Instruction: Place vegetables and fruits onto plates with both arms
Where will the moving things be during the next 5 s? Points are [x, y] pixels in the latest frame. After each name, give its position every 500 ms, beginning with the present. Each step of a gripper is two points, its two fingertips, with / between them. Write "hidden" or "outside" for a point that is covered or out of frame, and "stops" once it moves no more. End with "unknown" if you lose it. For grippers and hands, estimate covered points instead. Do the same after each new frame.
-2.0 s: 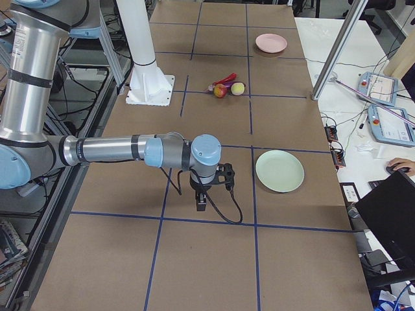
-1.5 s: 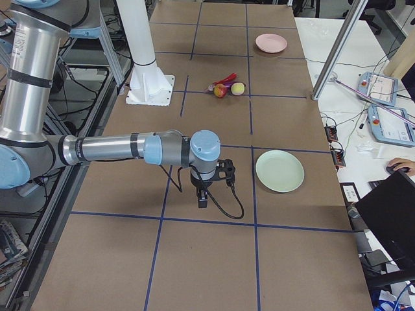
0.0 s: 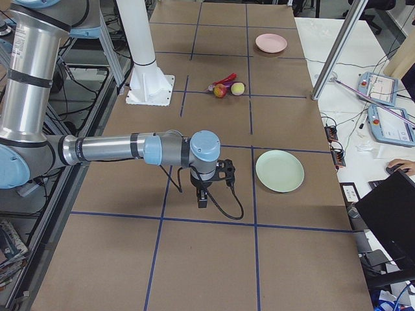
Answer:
yellow-green peach: [238, 89] [238, 89] [238, 89] [238, 89] [238, 89] [238, 89] [238, 89] [238, 89] [238, 89] [254, 105] [273, 125]
robot's right gripper: [199, 182]/[201, 203] [201, 180]/[203, 201] [214, 161]/[219, 180] [231, 119]/[235, 135] [238, 90]/[240, 104] [245, 79]/[245, 91] [242, 80]/[243, 91] [239, 83]/[240, 94] [239, 86]/[240, 95] [251, 84]/[251, 93] [275, 108]/[275, 118]

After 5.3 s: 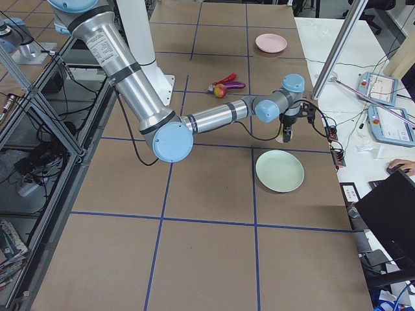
yellow-green peach: [284, 135] [281, 151] [278, 166] [278, 168] stops
red chili pepper: [226, 79] [226, 79] [226, 79] [226, 79] [226, 79] [226, 79] [226, 79] [226, 79] [226, 79] [230, 75] [240, 65]
robot's left gripper: outside outside outside outside outside/[224, 0] [227, 18]/[228, 21] [228, 46]/[234, 52] [229, 63]/[238, 69] [228, 72]/[238, 77] [229, 76]/[235, 79] [246, 62]/[250, 64]
robot's right gripper: [284, 130]/[285, 141] [284, 158]/[283, 169] [281, 159]/[281, 171] [280, 148]/[281, 163] [269, 134]/[270, 151] [256, 126]/[257, 143] [247, 119]/[247, 136] [243, 118]/[242, 135] [243, 118]/[242, 135] stops

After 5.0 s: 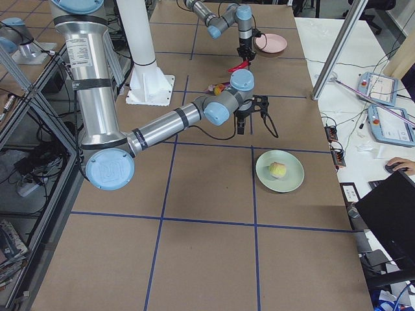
red pomegranate: [220, 91] [220, 91] [220, 91] [220, 91] [220, 91] [220, 91] [220, 91] [223, 90] [228, 92] [248, 110] [267, 127]
red chili pepper: [239, 66] [256, 52] [269, 45] stops
robot's left gripper: [245, 63]/[249, 65] [267, 36]/[271, 37] [277, 33]/[281, 34] [275, 33]/[284, 36] [271, 32]/[281, 33] [262, 34]/[273, 34] [260, 37]/[271, 38] [253, 48]/[264, 50] [241, 64]/[250, 66] [229, 74]/[234, 80] [223, 80]/[226, 87]
robot's right gripper: [242, 115]/[241, 132] [242, 115]/[240, 132] [239, 112]/[238, 129] [237, 102]/[234, 117] [230, 81]/[225, 94] [227, 80]/[222, 91] [224, 84]/[219, 94] [223, 87]/[218, 95] [230, 87]/[225, 94] [255, 95]/[251, 105] [274, 118]/[272, 129]

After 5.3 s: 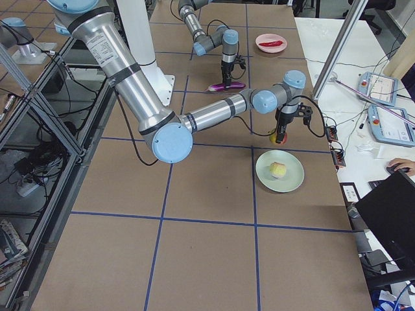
red pomegranate: [278, 137] [278, 146] [278, 155] [275, 157] [272, 158] stops
purple eggplant: [227, 86] [238, 78] [248, 70] [260, 58] [271, 46] [275, 41] stops
robot's left gripper: [224, 83]/[226, 90] [232, 82]/[233, 85] [247, 70]/[249, 72] [263, 53]/[265, 55] [272, 40]/[274, 42] [272, 41]/[274, 44] [269, 41]/[272, 45] [271, 35]/[276, 40] [266, 26]/[270, 31] [253, 16]/[255, 20] [246, 1]/[245, 6]
robot's right gripper: [279, 132]/[278, 142] [283, 142]/[282, 152] [279, 150]/[278, 160] [278, 150]/[276, 164] [278, 137]/[277, 152] [272, 123]/[270, 139] [270, 117]/[268, 133] [268, 111]/[265, 126] [264, 106]/[260, 122] [258, 124]/[255, 141] [246, 153]/[245, 172]

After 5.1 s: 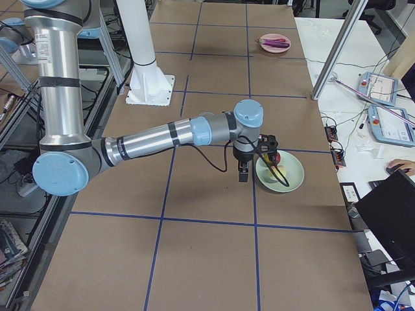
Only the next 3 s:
robot's left gripper: outside/[243, 4] outside outside outside outside stops
robot's right gripper: [242, 159]/[242, 179] [230, 174]/[231, 195] [219, 181]/[220, 203] [217, 179]/[219, 201] [217, 178]/[218, 200] [215, 178]/[216, 200] [213, 178]/[214, 200]

